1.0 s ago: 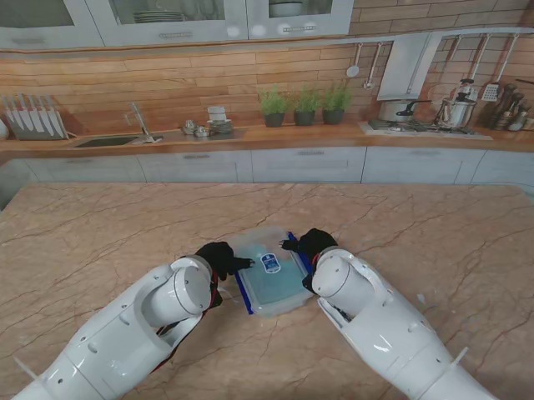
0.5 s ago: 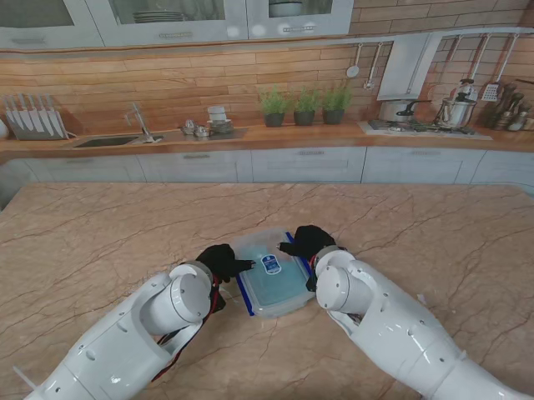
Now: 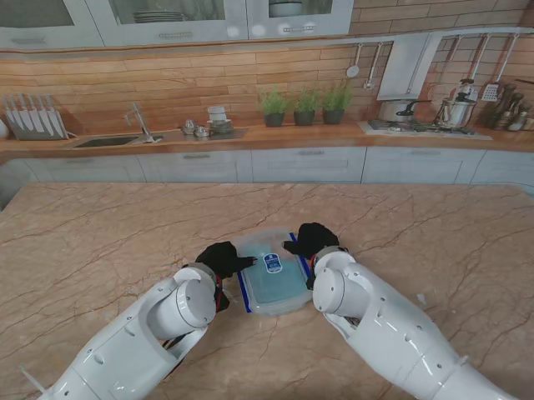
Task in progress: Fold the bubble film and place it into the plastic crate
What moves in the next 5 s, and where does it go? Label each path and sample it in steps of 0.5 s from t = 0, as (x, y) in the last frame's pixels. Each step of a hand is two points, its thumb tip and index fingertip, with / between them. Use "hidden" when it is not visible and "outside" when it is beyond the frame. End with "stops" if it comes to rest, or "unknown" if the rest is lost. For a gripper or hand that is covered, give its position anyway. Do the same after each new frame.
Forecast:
clear plastic container with blue-latched lid: (271, 272) (272, 264) (273, 263) (276, 262) (275, 263) (275, 263) (273, 265) (271, 267) (265, 264) (259, 259) (258, 258)
left black-gloved robot hand: (255, 260)/(237, 262) (252, 248)/(239, 248) (252, 241)/(238, 247) (257, 236)/(245, 254) (252, 248)/(230, 242) (254, 252)/(238, 258) (255, 254)/(237, 258) (256, 256)/(237, 258) (253, 254)/(233, 254) (249, 251)/(229, 249) (235, 240)/(217, 234)
right black-gloved robot hand: (283, 244)/(300, 240) (288, 238)/(304, 239) (288, 237)/(304, 238) (293, 237)/(308, 237) (291, 238)/(307, 238) (291, 238)/(306, 238) (288, 241)/(304, 239) (286, 243)/(302, 241) (283, 242)/(300, 243) (279, 240)/(297, 244) (290, 233)/(305, 234)

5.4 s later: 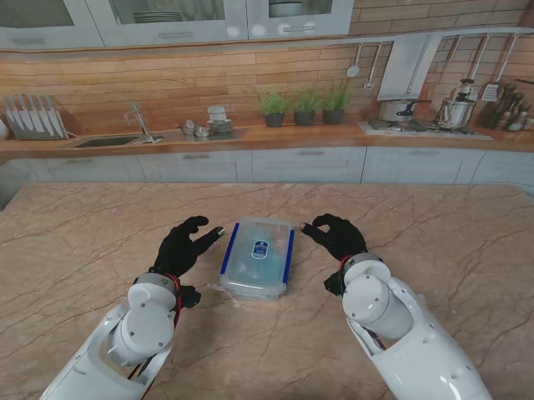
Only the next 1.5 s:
left black-gloved robot hand: (223, 231)/(208, 221) (215, 244)/(211, 221) (203, 257)/(201, 221) (197, 267)/(196, 224)
right black-gloved robot hand: (301, 227)/(314, 224) (301, 247)/(304, 227) (301, 269)/(297, 229) (301, 283)/(295, 233)

